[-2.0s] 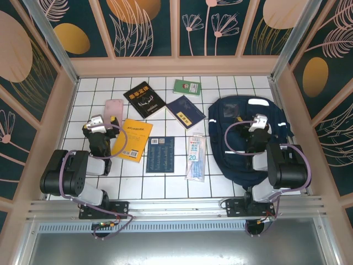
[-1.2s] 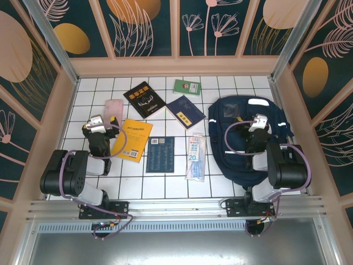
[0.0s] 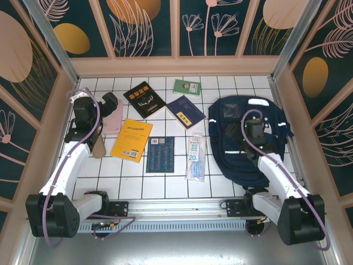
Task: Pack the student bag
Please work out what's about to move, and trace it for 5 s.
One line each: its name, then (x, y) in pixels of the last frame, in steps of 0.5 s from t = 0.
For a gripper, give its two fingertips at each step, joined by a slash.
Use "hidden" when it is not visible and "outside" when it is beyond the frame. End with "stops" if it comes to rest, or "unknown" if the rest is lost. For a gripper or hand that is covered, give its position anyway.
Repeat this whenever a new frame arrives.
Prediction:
navy backpack: (248, 139) (238, 134) (234, 129) (234, 129) (234, 129) (234, 128) (228, 123) (222, 118) (215, 113) stops
clear pack of blue pens: (196, 157) (190, 155) (183, 152) stops
robot's left gripper: (94, 107)/(110, 96) (101, 107)/(116, 98) (114, 111)/(129, 104) (157, 125)/(171, 121) (188, 138)/(199, 137) (192, 137)/(193, 137) (182, 111)/(182, 111) (171, 89)/(182, 91) (179, 121)/(190, 122) (204, 151)/(209, 152) (193, 139)/(197, 139)
robot's right gripper: (231, 130)/(246, 141) (205, 129)/(219, 139) (194, 108)/(209, 117) (227, 117)/(244, 127) (232, 128)/(248, 138) (234, 127)/(250, 138) (229, 125)/(245, 135) (222, 129)/(237, 137) (232, 136)/(240, 145) (236, 136)/(242, 145) (235, 134)/(236, 134)

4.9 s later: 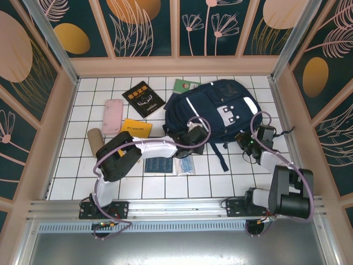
navy backpack: (214, 112) (213, 110) (212, 108) (212, 106) (216, 104) (216, 103) (217, 103) (217, 102) (217, 102) (216, 102) (213, 102)
small green booklet: (187, 87) (188, 86) (188, 85) (189, 83) (190, 81) stops
robot's left gripper: (196, 143)/(200, 144) (189, 131)/(194, 131) (195, 133)/(199, 134) (198, 132)/(202, 133) (200, 128)/(203, 129) (204, 130)/(207, 131) (214, 132)/(218, 134) (214, 132)/(219, 135) (215, 132)/(215, 132) (201, 135)/(201, 135) (202, 129)/(202, 129)
robot's right gripper: (237, 137)/(237, 137) (233, 133)/(233, 133) (232, 134)/(232, 135) (232, 124)/(232, 124) (232, 128)/(232, 129) (233, 126)/(233, 126) (233, 127)/(233, 127) (232, 127)/(233, 127) (233, 126)/(233, 126) (234, 125)/(234, 126) (230, 122)/(230, 122)

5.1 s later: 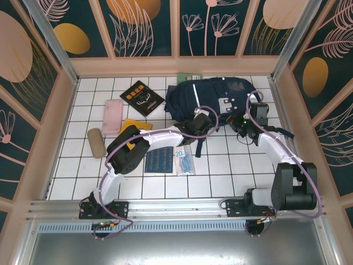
robot's left gripper: (199, 127)/(199, 127) (200, 125)/(200, 125) (199, 127)/(201, 128) (209, 124)/(211, 126) (210, 126)/(213, 128) (199, 121)/(202, 123) (199, 116)/(202, 117) (200, 119)/(203, 120) (201, 119)/(204, 120) (203, 124)/(206, 125) (211, 124)/(214, 125)

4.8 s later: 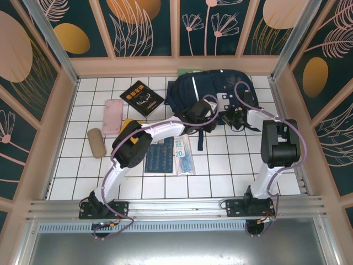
navy backpack: (212, 97) (212, 97) (212, 97) (212, 97) (215, 98) (219, 99) (225, 103) (229, 105) (230, 106) (231, 106) (227, 107)
small green booklet: (190, 75) (190, 75) (190, 75) (190, 75) (190, 75) (190, 75) (190, 75) (190, 75) (190, 75) (188, 75) (182, 75)
robot's left gripper: (211, 122)/(213, 123) (210, 127)/(214, 128) (211, 126)/(214, 127) (212, 126)/(212, 126) (201, 125)/(201, 125) (178, 116)/(178, 116) (196, 125)/(197, 125) (207, 134)/(207, 134) (204, 136)/(204, 136) (189, 123)/(189, 123) (185, 115)/(185, 115)
robot's right gripper: (224, 119)/(225, 120) (224, 119)/(224, 120) (224, 120)/(224, 120) (224, 119)/(224, 120) (226, 123)/(227, 123) (233, 125)/(233, 125) (236, 117)/(243, 127) (219, 132)/(224, 142) (222, 134)/(222, 135) (233, 132)/(233, 132) (238, 125)/(238, 126)

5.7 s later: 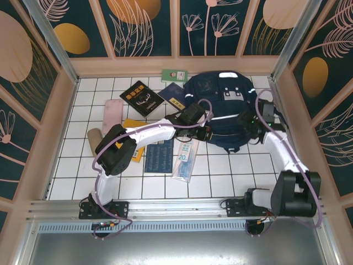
navy backpack: (222, 109) (222, 109) (222, 109) (225, 110) (229, 111) (231, 111) (226, 109) (224, 107) stops
robot's left gripper: (209, 135)/(209, 135) (210, 138)/(210, 138) (209, 139)/(209, 139) (191, 121)/(191, 121) (194, 110)/(194, 110) (194, 101)/(194, 101) (185, 99)/(194, 98) (161, 92)/(178, 91) (134, 121)/(151, 117) (142, 156)/(153, 150) (143, 159)/(153, 154)
robot's right gripper: (240, 119)/(248, 128) (220, 133)/(225, 143) (222, 139)/(222, 139) (231, 138)/(231, 138) (233, 135)/(233, 135) (206, 133)/(206, 133) (190, 126)/(191, 127) (186, 117)/(194, 122) (171, 129)/(180, 132) (171, 148)/(178, 149) (169, 152)/(175, 153)

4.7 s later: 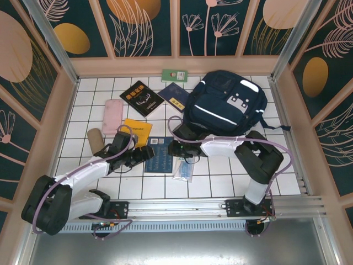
teal-blue book with barcodes: (159, 155) (157, 153) (156, 153) (156, 153) (156, 153) (157, 151) (158, 150) (158, 144) stops
robot's left gripper: (142, 159)/(152, 154) (144, 158)/(154, 154) (135, 156)/(147, 151) (139, 154)/(150, 149) (140, 159)/(151, 155) (153, 157)/(160, 151) (154, 152)/(154, 151) (154, 146)/(155, 145) (154, 144)/(155, 144) (153, 146)/(153, 145) (152, 147)/(153, 147)
robot's right gripper: (171, 151)/(177, 152) (167, 151)/(173, 152) (169, 150)/(175, 151) (168, 148)/(175, 149) (166, 152)/(172, 153) (165, 152)/(171, 152) (167, 145)/(174, 145) (203, 112)/(215, 111) (206, 120)/(220, 117) (204, 120)/(218, 116) (198, 127)/(213, 121)

